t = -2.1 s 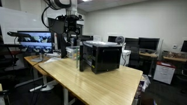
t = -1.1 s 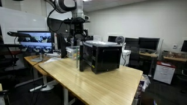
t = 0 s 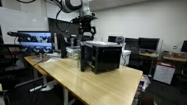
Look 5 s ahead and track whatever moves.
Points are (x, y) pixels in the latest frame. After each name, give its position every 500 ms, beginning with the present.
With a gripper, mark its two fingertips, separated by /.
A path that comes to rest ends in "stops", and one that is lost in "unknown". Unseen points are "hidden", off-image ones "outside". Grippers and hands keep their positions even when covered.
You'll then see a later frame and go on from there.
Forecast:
gripper: (93, 39)/(84, 39) (94, 39)/(85, 39) (94, 42)/(85, 42) (92, 43)/(84, 42) (90, 44)/(83, 43) (90, 45)/(82, 43) (90, 45)/(83, 43) (90, 46)/(83, 44) (90, 46)/(84, 44) stops

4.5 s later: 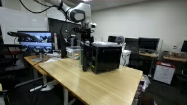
gripper: (91, 46)/(85, 44) (90, 46)/(85, 44) (91, 46)/(86, 44) (91, 46)/(86, 44) (88, 46)/(83, 43) (85, 43)/(79, 41) (82, 42)/(76, 40) (81, 44)/(75, 42) (84, 43)/(78, 42) stops

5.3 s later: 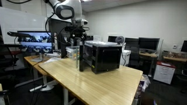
black microwave door: (81, 56) (79, 56) (76, 56) (73, 55) (71, 55) (70, 54) stops
gripper: (84, 44)/(75, 43) (80, 44)/(72, 42) (77, 44)/(68, 42) (74, 44)/(65, 41) (70, 43)/(61, 40) (68, 42)/(59, 39) (72, 42)/(63, 39) (70, 43)/(62, 40) (70, 44)/(62, 40) (68, 41)/(60, 38) (70, 40)/(62, 37)

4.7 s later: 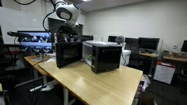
gripper: (68, 40)/(60, 37) (71, 41)/(64, 37) (72, 44)/(65, 40) (71, 44)/(64, 41) (71, 41)/(64, 39) (70, 42)/(63, 39) (69, 42)/(62, 40) (68, 42)/(61, 39) (68, 45)/(61, 43) (67, 45)/(60, 43) (64, 43)/(57, 41)

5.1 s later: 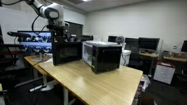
gripper: (64, 43)/(57, 41) (68, 40)/(61, 38) (68, 48)/(60, 46) (68, 52)/(60, 50) (68, 52)/(60, 50) (68, 52)/(60, 50) (68, 50)/(63, 46) (69, 51)/(65, 46) (72, 55)/(69, 50) (75, 60)/(72, 55) (79, 63)/(75, 59)

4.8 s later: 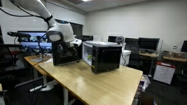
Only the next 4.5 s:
gripper: (78, 62)/(74, 58) (81, 63)/(76, 60) (83, 62)/(77, 60) (84, 62)/(78, 60) (87, 61)/(81, 60) (91, 53)/(85, 54) (91, 54)/(85, 53) (91, 53)/(86, 51) (91, 55)/(86, 53) (92, 56)/(87, 55)

